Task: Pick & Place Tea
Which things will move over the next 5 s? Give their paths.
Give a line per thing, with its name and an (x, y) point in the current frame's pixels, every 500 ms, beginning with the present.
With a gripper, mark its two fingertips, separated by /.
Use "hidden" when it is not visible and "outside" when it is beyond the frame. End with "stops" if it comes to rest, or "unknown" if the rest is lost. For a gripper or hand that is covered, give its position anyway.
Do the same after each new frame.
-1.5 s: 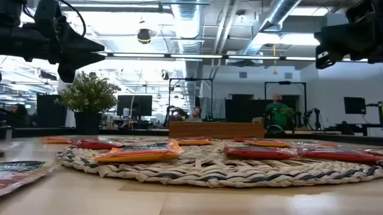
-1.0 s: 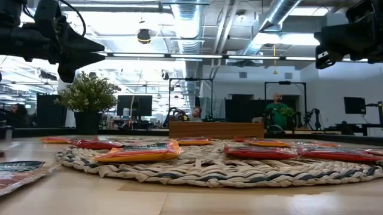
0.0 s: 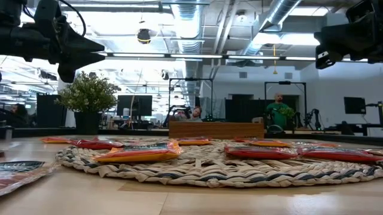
robot's left gripper: (104, 58)/(104, 50) (105, 56)/(104, 48) (104, 40)/(103, 30) (105, 47)/(104, 37) (105, 51)/(104, 41) (105, 51)/(103, 40) (104, 54)/(103, 44) (104, 60)/(103, 50) stops
robot's right gripper: (320, 33)/(315, 37) (322, 0)/(317, 5) outside (309, 14)/(308, 19) (318, 58)/(318, 61) (309, 91)/(308, 92) (302, 114)/(302, 117) (313, 145)/(310, 144) (313, 147)/(311, 145) (312, 147)/(311, 146) (314, 147)/(314, 146)

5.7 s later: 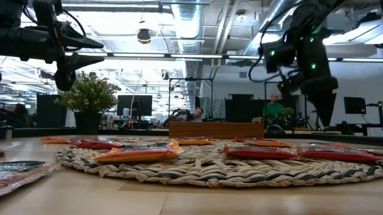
orange tea packet: (326, 146) (328, 145) (329, 145) (329, 144) (331, 139) (313, 116) (267, 92) (239, 97) (240, 107) (242, 110) (242, 111)
robot's right gripper: (326, 127)/(326, 127) (312, 119)/(312, 119) (324, 143)/(322, 140) (331, 154)/(329, 151) (325, 147)/(325, 146) (316, 116)/(316, 116) (247, 79)/(247, 79) (239, 93)/(239, 93) (238, 101)/(238, 101) (241, 106)/(241, 106) (243, 107)/(243, 107)

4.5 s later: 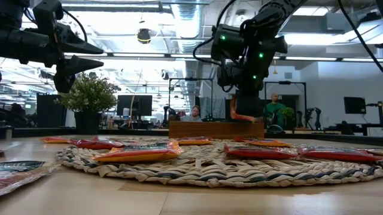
orange tea packet: (242, 110) (242, 111) (242, 112) (242, 118) (241, 126) stops
robot's right gripper: (241, 106)/(241, 106) (243, 107)/(243, 107) (241, 108)/(241, 108) (243, 110)/(243, 107) (242, 103)/(243, 99) (261, 80)/(260, 80) (276, 93)/(273, 95) (269, 123)/(266, 123) (267, 129)/(265, 129) (265, 129)/(264, 129) (264, 129)/(263, 129)

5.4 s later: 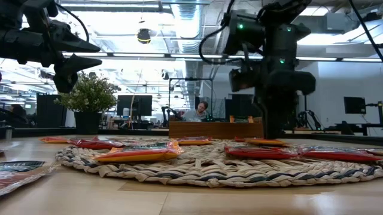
robot's right gripper: (269, 143)/(267, 143) (268, 146)/(266, 146) (269, 142)/(268, 142) (267, 136)/(264, 136) (264, 138)/(262, 138) (265, 139)/(263, 139) (266, 142)/(264, 142) (272, 147)/(270, 147) (272, 148)/(271, 148) (269, 147)/(269, 147) (266, 133)/(266, 133)

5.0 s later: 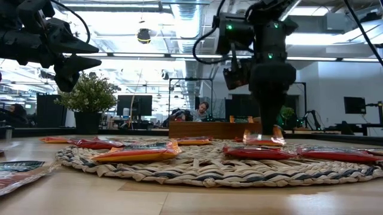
orange tea packet: (264, 136) (255, 112) (247, 94) (242, 100) (242, 108) (240, 110) (241, 115) (242, 119) (242, 122) (241, 125) (241, 127)
robot's right gripper: (266, 133)/(266, 133) (255, 92)/(255, 92) (247, 86)/(247, 86) (243, 94)/(243, 94) (243, 102)/(243, 102) (240, 101)/(240, 101) (244, 111)/(244, 111) (244, 112)/(244, 112) (247, 113)/(246, 111) (250, 104)/(247, 101) (262, 73)/(260, 73)

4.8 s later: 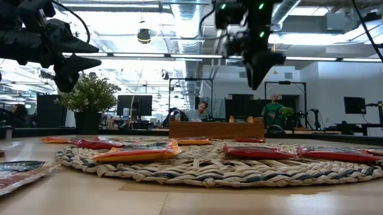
robot's left gripper: (100, 65)/(97, 54) (103, 54)/(100, 43) (112, 3)/outside (165, 31)/(165, 23) (200, 28)/(201, 20) (210, 62)/(214, 49) (198, 84)/(206, 66) (205, 88)/(210, 72) (199, 124)/(203, 121) (194, 123)/(197, 122) (197, 123)/(201, 122)
robot's right gripper: (254, 89)/(251, 87) (272, 64)/(273, 66) (270, 48)/(271, 54) (272, 42)/(273, 49) (272, 37)/(272, 44) (278, 32)/(275, 41) stops

